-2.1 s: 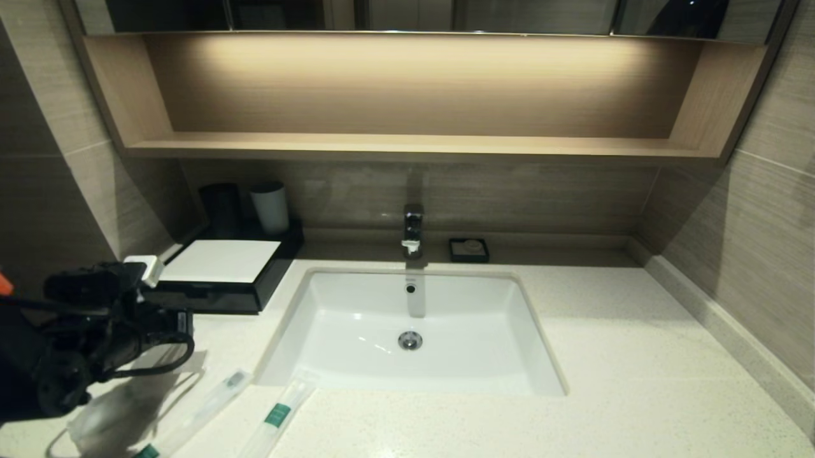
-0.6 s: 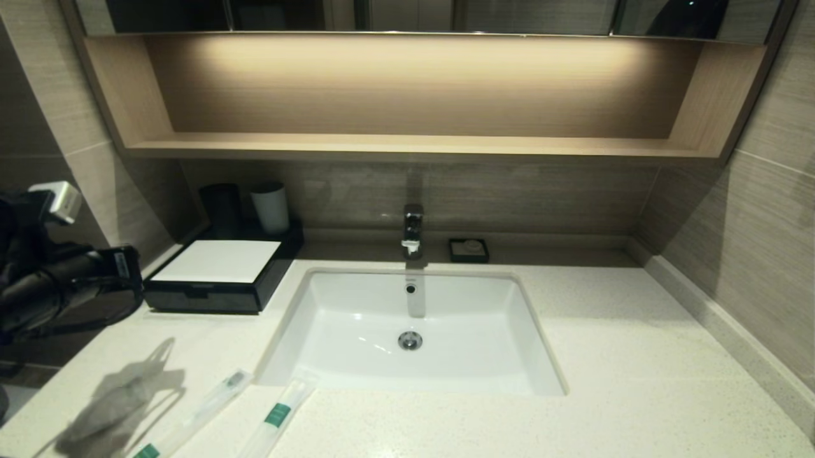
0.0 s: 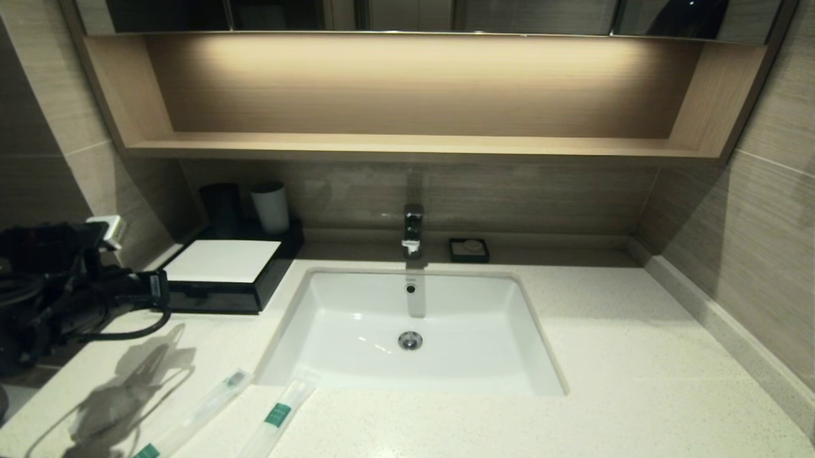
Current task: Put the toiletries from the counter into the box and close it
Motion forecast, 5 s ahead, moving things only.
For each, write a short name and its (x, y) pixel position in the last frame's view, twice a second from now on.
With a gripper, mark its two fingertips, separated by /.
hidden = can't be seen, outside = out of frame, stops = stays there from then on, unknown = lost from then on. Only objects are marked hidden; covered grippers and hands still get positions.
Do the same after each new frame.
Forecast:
robot's left gripper: (161, 280)/(163, 279) (181, 284)/(183, 284) (194, 288)/(196, 288) (198, 290)/(199, 290) (199, 293)/(200, 292) (184, 312)/(186, 312) (180, 304)/(181, 304) (182, 300)/(183, 300) (185, 298)/(187, 298) (195, 293)/(197, 293) (202, 291)/(203, 291)

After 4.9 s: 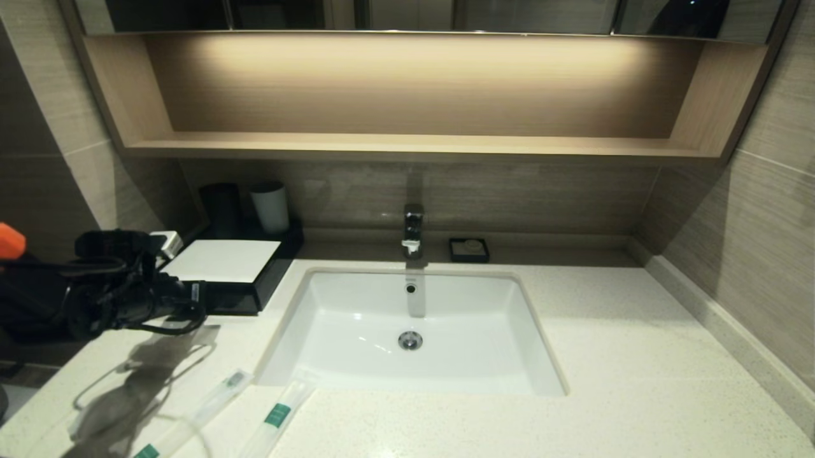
black box drawer: (215, 279) (214, 280) (197, 303) (188, 314) (180, 325) (175, 331) stops
robot's left gripper: (200, 292)/(202, 292) (204, 292)/(206, 292) (192, 323)/(193, 323) (185, 332)/(186, 332) (174, 350)/(175, 350) (162, 362)/(163, 362) (141, 308)/(142, 308) (80, 323)/(83, 323) (8, 402)/(11, 402) (16, 401)/(42, 397) (16, 401)/(87, 389)

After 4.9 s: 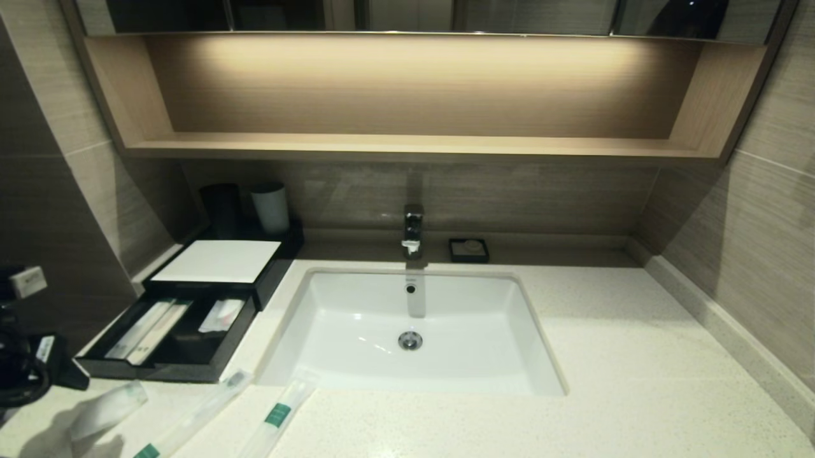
small white sachet: (108, 412) (108, 412) (108, 412) (108, 412) (107, 412) (105, 409) (95, 381) (92, 341) (107, 327) (120, 335) (125, 341)
robot's left gripper: (15, 399)/(83, 388) (22, 424)/(106, 409) (23, 441)/(110, 424) (40, 439)/(123, 422) (59, 426)/(129, 413) (96, 421)/(100, 421) (87, 407)/(89, 407) (78, 352)/(80, 352) (101, 336)/(103, 336) (113, 343)/(115, 343) (117, 355)/(118, 355)

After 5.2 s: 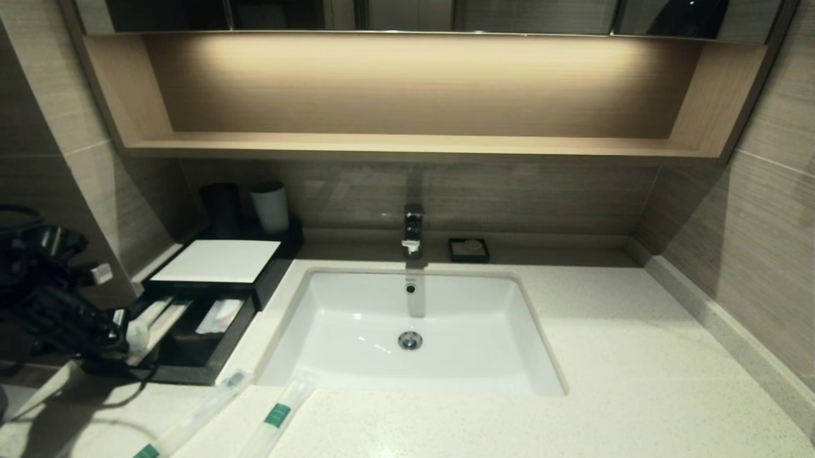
robot's left gripper: (105, 356)/(125, 352) (84, 353)/(136, 344) (75, 337)/(94, 334) (90, 350)/(92, 350) (149, 391)/(151, 391) (169, 417)/(170, 417) (180, 437)/(181, 438) (182, 436)/(207, 445) (147, 434)/(195, 452) (142, 437)/outside (140, 437)/(198, 457)

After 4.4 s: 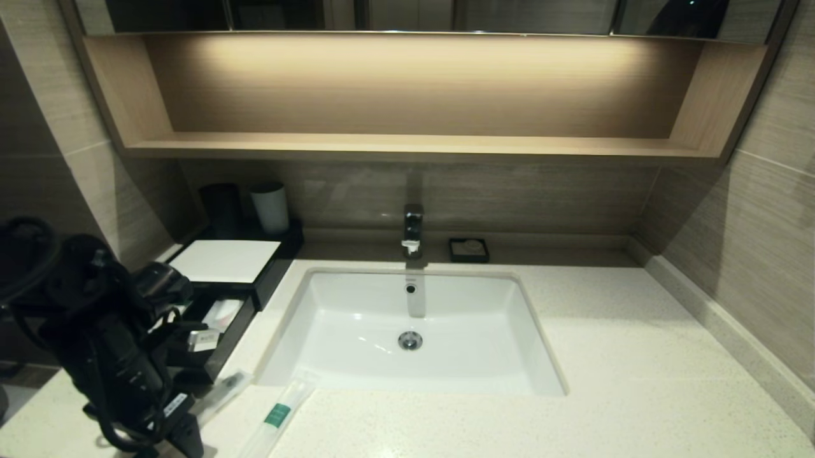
wrapped toothbrush with green label: (189, 421) (189, 421) (189, 421) (188, 419) (179, 406) (153, 381) (130, 383) (109, 385) (122, 370) (135, 355) (147, 344)
robot's left gripper: (142, 436)/outside (140, 439)/outside (147, 443)/(182, 455) (162, 446)/(164, 447) (152, 434)/(154, 435) (139, 398)/(142, 398) (97, 403)/(101, 403) (93, 402)/(97, 401) (118, 382)/(122, 381) (132, 355)/(134, 355) (148, 343)/(151, 342)

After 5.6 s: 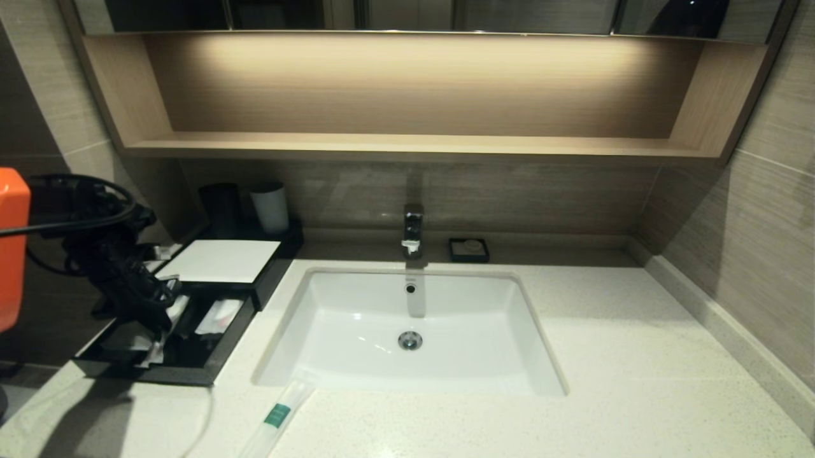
robot's left gripper: (163, 330)/(166, 329) (163, 320)/(165, 319) (160, 326)/(162, 326) (142, 330)/(177, 325) (131, 317)/(178, 311) (141, 335)/(143, 335) (149, 430)/(161, 435) (165, 453)/outside outside outside outside

